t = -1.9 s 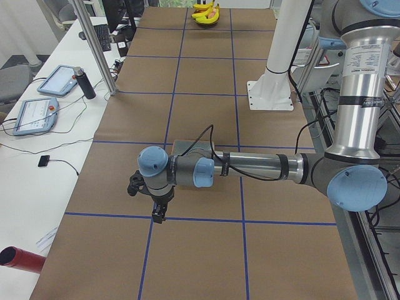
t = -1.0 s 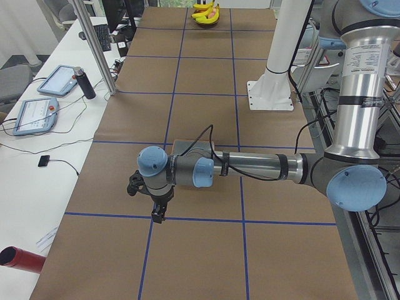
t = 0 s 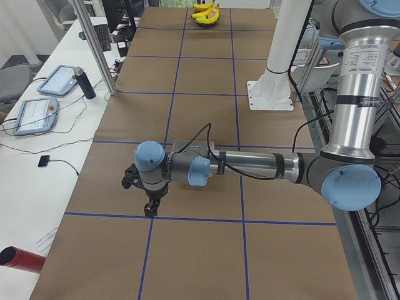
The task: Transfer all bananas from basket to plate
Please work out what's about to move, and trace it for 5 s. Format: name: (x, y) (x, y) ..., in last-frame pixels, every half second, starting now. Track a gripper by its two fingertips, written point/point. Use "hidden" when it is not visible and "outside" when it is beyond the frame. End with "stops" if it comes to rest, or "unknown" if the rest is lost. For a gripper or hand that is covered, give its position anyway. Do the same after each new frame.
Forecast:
robot's left gripper: (153, 213)/(163, 192) (148, 209)/(160, 189) (149, 210)/(160, 190) (149, 210)/(159, 189) (148, 209)/(159, 189) stops
robot's right gripper: (204, 6)/(206, 2) (205, 7)/(206, 2) (205, 7)/(205, 2) (203, 3)/outside (198, 2)/outside (199, 5)/outside (198, 7)/(197, 1) (197, 10)/(195, 4) (198, 12)/(196, 5) stops

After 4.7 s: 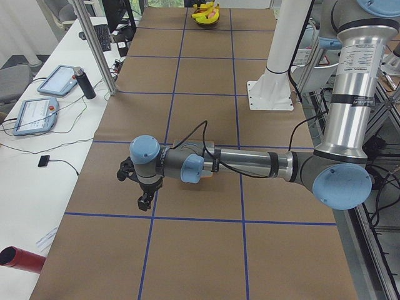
yellow banana: (203, 7) (203, 7) (203, 7) (202, 6) (201, 5) hidden hidden (179, 17) (181, 25) (184, 38) (195, 55)
robot's left gripper: (149, 207)/(159, 187) (147, 205)/(158, 186) (146, 204)/(157, 185) (146, 204)/(157, 185) (146, 204)/(157, 185) (146, 204)/(157, 185) (146, 204)/(157, 184) (139, 188)/(150, 170) (138, 150)/(147, 134) (154, 122)/(158, 107) (167, 98)/(166, 82)
robot's right gripper: (200, 12)/(198, 5) (199, 13)/(198, 6) (199, 13)/(198, 9) (197, 13)/(196, 10) (196, 10)/(195, 7) outside (178, 1)/outside (170, 12)/(171, 11) (170, 26)/(173, 25) (174, 41)/(177, 41) (184, 53)/(187, 55)

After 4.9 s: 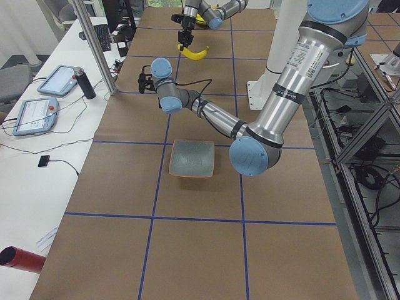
yellow banana: (194, 54) (197, 56) (200, 58) (201, 58) (201, 58) (201, 58) (201, 58) (201, 58) (200, 67) (197, 85) (192, 112)
robot's left gripper: (163, 105)/(164, 89) (180, 84)/(178, 67) (193, 72)/(192, 56) (200, 68)/(199, 52) (203, 68)/(203, 52) (204, 68)/(203, 54) (204, 64)/(204, 56) (204, 65)/(204, 58) (204, 70)/(203, 63) (200, 94)/(199, 88) (198, 126)/(196, 120)
robot's right gripper: (182, 52)/(185, 53) (186, 54)/(189, 56) (186, 55)/(189, 56) (187, 55)/(190, 56) (187, 55)/(190, 56) (187, 55)/(190, 56) (188, 56)/(191, 57) (187, 52)/(193, 55) (185, 48)/(192, 52) (180, 43)/(187, 47) (177, 41)/(185, 44)

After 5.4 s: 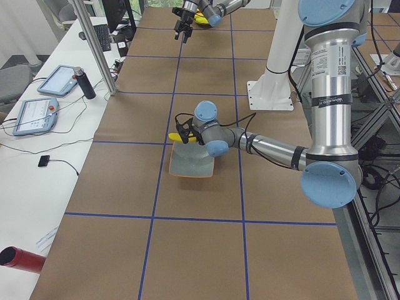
yellow banana: (187, 136) (188, 147) (189, 158) stops
robot's left gripper: (198, 141)/(194, 134) (197, 154)/(193, 148) (199, 165)/(194, 153) (193, 162)/(187, 146) (178, 159)/(174, 142) (173, 157)/(170, 139) (173, 158)/(170, 140) (174, 159)/(170, 142) stops
robot's right gripper: (177, 41)/(184, 44) (177, 42)/(184, 45) (176, 41)/(184, 44) (175, 34)/(182, 36) (179, 27)/(183, 26) (185, 24)/(188, 22) (191, 23)/(191, 18) (198, 23)/(196, 19) (200, 25)/(198, 21) stops

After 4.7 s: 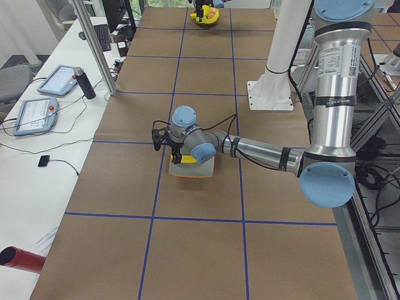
yellow banana: (208, 19) (208, 19) (208, 19) (208, 19) (208, 19) (208, 18) (208, 16) (207, 14) (202, 18) (196, 24) (197, 34)
robot's left gripper: (174, 161)/(171, 144) (174, 162)/(171, 145) (174, 163)/(170, 146) (174, 163)/(171, 146) (174, 163)/(171, 146) (174, 163)/(171, 146) (174, 163)/(171, 146) (173, 163)/(170, 145) (171, 146)/(169, 129) (174, 114)/(170, 99) (183, 87)/(177, 72)
robot's right gripper: (201, 24)/(198, 20) (202, 25)/(200, 21) (203, 26)/(200, 22) (203, 26)/(201, 22) (203, 26)/(201, 22) (202, 24)/(201, 22) (201, 21)/(200, 19) (197, 17)/(197, 15) (190, 21)/(191, 20) (184, 28)/(185, 27) (184, 41)/(186, 40)

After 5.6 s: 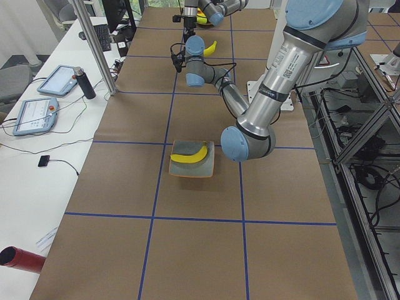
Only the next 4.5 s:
yellow banana: (203, 51) (205, 54) (206, 56) (207, 57) (207, 58) (207, 58) (207, 58) (207, 58) (204, 65) (193, 91)
robot's left gripper: (196, 72)/(190, 57) (207, 67)/(202, 52) (211, 66)/(206, 52) (213, 66)/(208, 51) (214, 67)/(210, 53) (214, 67)/(211, 55) (213, 65)/(212, 59) (214, 65)/(212, 60) (213, 68)/(211, 62) (200, 93)/(198, 88)

